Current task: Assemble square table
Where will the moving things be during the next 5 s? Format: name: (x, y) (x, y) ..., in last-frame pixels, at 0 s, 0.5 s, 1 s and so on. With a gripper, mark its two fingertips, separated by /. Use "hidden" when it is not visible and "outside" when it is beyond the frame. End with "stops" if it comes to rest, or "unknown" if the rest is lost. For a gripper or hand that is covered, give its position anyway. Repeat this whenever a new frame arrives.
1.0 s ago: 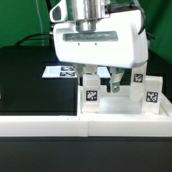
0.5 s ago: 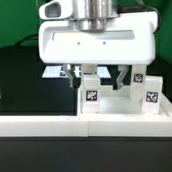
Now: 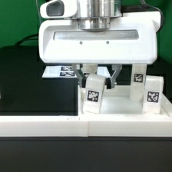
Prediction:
gripper: (87, 87)/(108, 88) (87, 87)/(99, 89) (94, 87)/(95, 91) (92, 85)/(105, 91) (85, 84)/(113, 88) (78, 87)/(115, 86) (85, 87)/(107, 87) (87, 86)/(100, 88) (88, 84)/(91, 89) (92, 84)/(90, 90) (96, 84)/(90, 89)

